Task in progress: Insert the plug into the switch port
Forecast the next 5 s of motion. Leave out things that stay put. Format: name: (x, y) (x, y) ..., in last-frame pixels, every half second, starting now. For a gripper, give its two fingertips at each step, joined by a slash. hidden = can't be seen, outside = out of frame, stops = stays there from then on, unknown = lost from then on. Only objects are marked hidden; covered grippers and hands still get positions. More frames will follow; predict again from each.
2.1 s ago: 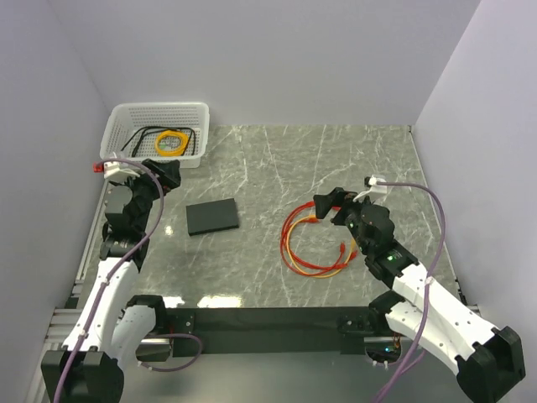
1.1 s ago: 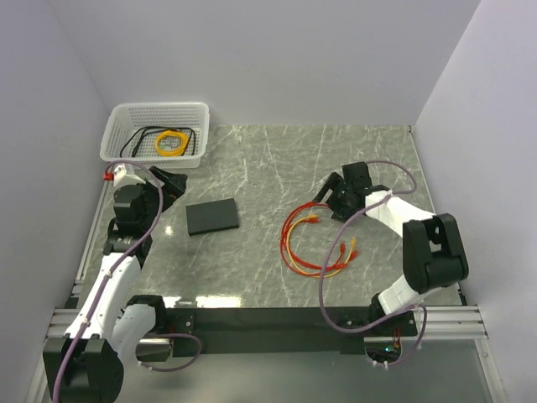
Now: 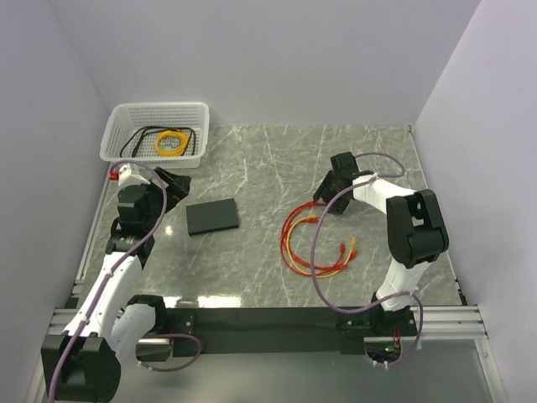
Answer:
robot's right gripper: (316, 202)/(329, 211) (324, 207)/(324, 207) (321, 200)/(321, 200) (310, 203)/(323, 207) (317, 207)/(334, 212) (331, 204)/(351, 211) (330, 205)/(348, 213) (332, 194)/(349, 202) (333, 200)/(348, 207) (332, 204)/(347, 209) (326, 206)/(341, 212)

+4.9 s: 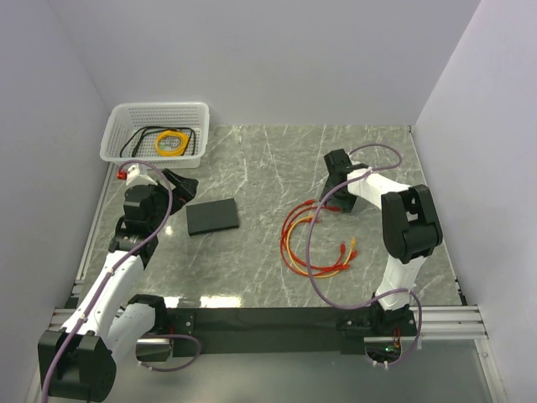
red ethernet cable: (309, 240) (309, 243) (312, 236) (312, 233) (312, 233) (310, 231) (305, 224) (300, 216) (296, 217) (291, 223) (290, 225)
red ethernet cable: (305, 246) (303, 250) (300, 251) (297, 251) (297, 251) (295, 249) (290, 243) (286, 237) stops
yellow ethernet cable: (316, 253) (314, 254) (315, 256) (310, 254) (310, 254) (309, 245) (307, 221) (305, 196) (302, 190) (299, 197) (298, 199)
robot's left gripper: (175, 194)/(195, 180) (176, 196)/(195, 182) (176, 198)/(196, 184) (177, 199)/(197, 185) (176, 200)/(197, 185) (176, 199)/(196, 185) (177, 197)/(197, 182) (191, 181)/(208, 171) (223, 165)/(237, 165) (229, 164)/(241, 163) (240, 169)/(250, 168)
robot's right gripper: (327, 206)/(342, 212) (324, 210)/(328, 212) (295, 201)/(296, 201) (285, 207)/(293, 207) (282, 212)/(289, 211) (287, 212)/(287, 212) (270, 163)/(270, 163) (275, 145)/(275, 145) (265, 174)/(265, 174) (253, 190)/(253, 190) (254, 187)/(254, 187)

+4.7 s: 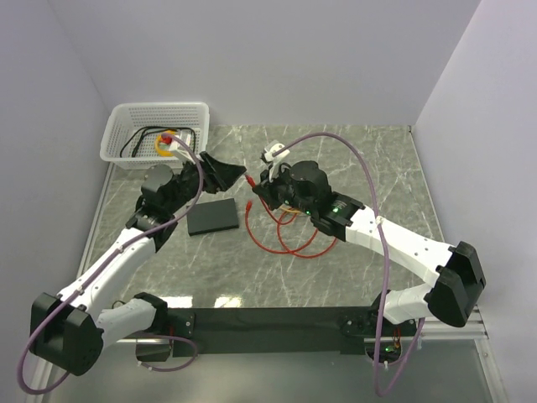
robot's left gripper: (232, 167)/(244, 167) (247, 168)/(250, 167) (249, 167)/(249, 167) (247, 168)/(247, 168) (246, 167)/(246, 167) (246, 167)/(246, 167) (239, 169)/(251, 167) (207, 190)/(226, 179) (197, 204)/(213, 193) (189, 204)/(207, 192) (187, 206)/(205, 194)
robot's right gripper: (254, 188)/(254, 188) (255, 188)/(255, 188) (252, 188)/(257, 184) (250, 184)/(257, 179) (250, 182)/(255, 179) (248, 185)/(252, 182) (250, 185)/(250, 185) (252, 195)/(252, 195) (234, 218)/(242, 212) (222, 221)/(231, 215) (222, 223)/(231, 217)

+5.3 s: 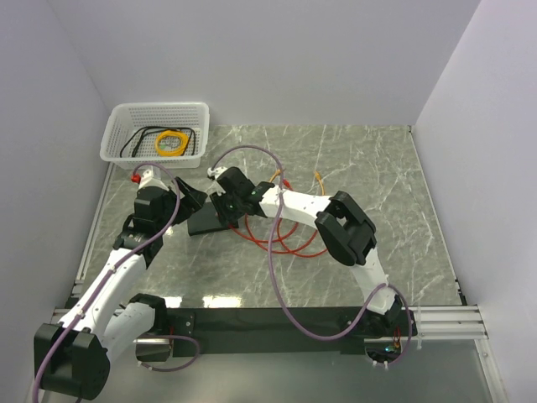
black network switch: (212, 217) (212, 217) (212, 217) (212, 217) (211, 218) (210, 222) (210, 222) (209, 222) (208, 223) (209, 228) (211, 229)
red ethernet cable: (284, 230) (284, 230) (286, 231) (288, 228) (289, 225) (287, 224) (291, 227) (291, 231) (285, 236) (278, 241) (275, 243)
robot's left gripper: (187, 206)/(204, 194) (186, 207)/(204, 195) (186, 210)/(204, 198) (177, 224)/(195, 208) (185, 228)/(200, 213) (191, 241)/(206, 226) (179, 233)/(198, 215) (170, 215)/(189, 198) (188, 212)/(206, 199) (189, 226)/(205, 211) (191, 228)/(207, 214)
robot's right gripper: (221, 221)/(227, 217) (220, 223)/(223, 221) (225, 223)/(227, 223) (245, 218)/(247, 217) (238, 214)/(239, 213) (233, 208)/(234, 207) (254, 205)/(256, 204) (253, 229)/(254, 228) (241, 238)/(242, 237) (234, 250)/(235, 249) (225, 252)/(227, 251)

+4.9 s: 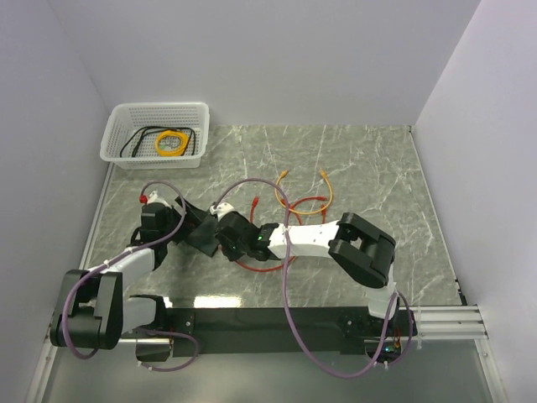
black network switch: (211, 229) (214, 229) (216, 230) (216, 229) (216, 227) (215, 226) (217, 224) stops
robot's left gripper: (191, 227)/(207, 213) (194, 229)/(210, 215) (196, 229)/(212, 215) (197, 228)/(213, 215) (197, 227)/(213, 214) (197, 225)/(214, 212) (199, 219)/(215, 208) (202, 217)/(219, 206) (203, 216)/(220, 205) (207, 218)/(225, 210) (204, 224)/(224, 215)

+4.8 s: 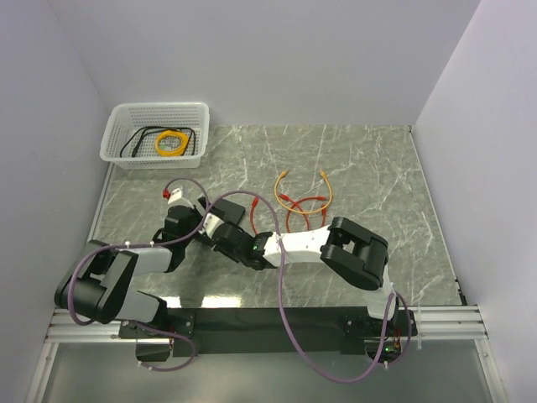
robot's left gripper: (206, 221)/(225, 213) (203, 225)/(225, 215) (208, 226)/(229, 216) (201, 225)/(223, 215) (203, 225)/(224, 215) (204, 225)/(225, 215) (206, 223)/(226, 214) (214, 203)/(230, 196) (214, 205)/(226, 201) stops
robot's right gripper: (232, 245)/(233, 244) (232, 247)/(234, 244) (229, 236)/(240, 226) (248, 197)/(261, 193) (250, 209)/(262, 206) (254, 209)/(254, 209) (261, 211)/(261, 211) (249, 223)/(249, 223) (245, 223)/(245, 223) (244, 228)/(244, 228) (240, 234)/(240, 234)

